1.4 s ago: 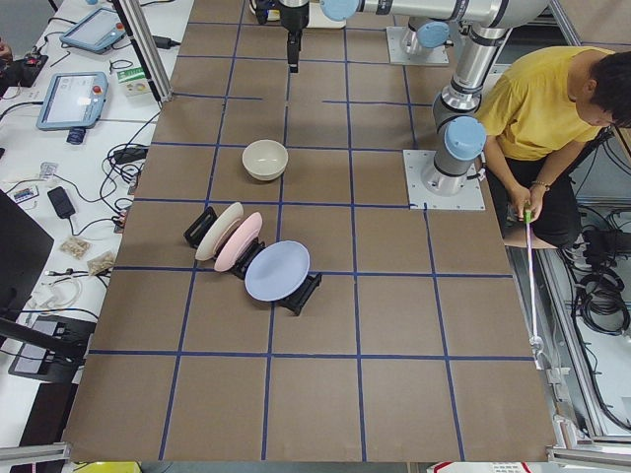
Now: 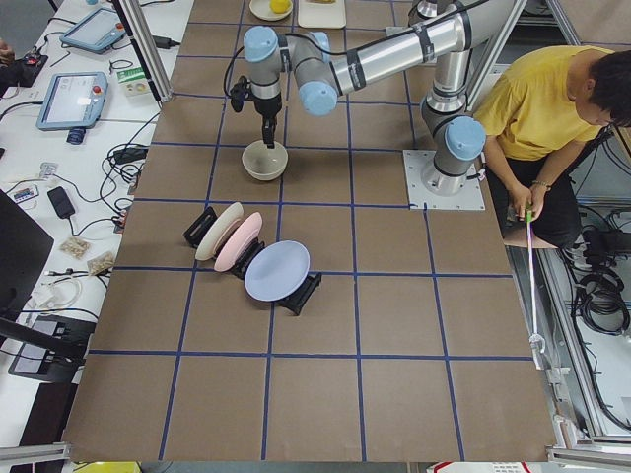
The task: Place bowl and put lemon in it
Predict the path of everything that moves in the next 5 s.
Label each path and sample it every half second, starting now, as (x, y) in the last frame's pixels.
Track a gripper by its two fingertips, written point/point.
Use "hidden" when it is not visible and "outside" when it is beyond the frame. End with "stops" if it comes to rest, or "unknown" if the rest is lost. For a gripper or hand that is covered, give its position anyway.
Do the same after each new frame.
cream bowl: (265, 160) (265, 160) (265, 160) (264, 160) (263, 140) (274, 102) (279, 90) (283, 89) stops
yellow lemon: (280, 5) (280, 5) (280, 5) (280, 5) (280, 5) hidden hidden hidden (286, 17) (287, 40) (288, 64)
left gripper (near arm): (270, 149)/(270, 143) (265, 165)/(266, 158) (260, 182)/(261, 172) (259, 181)/(260, 176) (259, 162)/(260, 158) (272, 121)/(272, 117) (275, 110)/(275, 105) (274, 111)/(275, 103) (274, 108)/(275, 100) (278, 97)/(279, 89) (281, 85)/(282, 78)
right gripper (far arm): outside outside outside (273, 9)/(275, 2) (277, 14)/(279, 5) (281, 6)/(283, 1) (281, 8)/(283, 3) (280, 14)/(283, 6) (279, 25)/(282, 15) (280, 48)/(283, 39) (281, 72)/(284, 62)

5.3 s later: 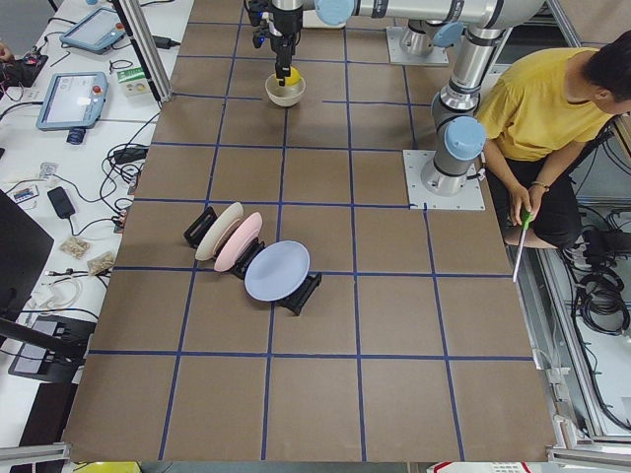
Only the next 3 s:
yellow lemon: (289, 76) (290, 85) (289, 88) stops
right gripper (far arm): (282, 85)/(285, 75) (283, 95)/(286, 84) (282, 96)/(285, 85) (274, 69)/(277, 58) (265, 33)/(267, 24) (261, 17)/(264, 9) (261, 16)/(264, 8)

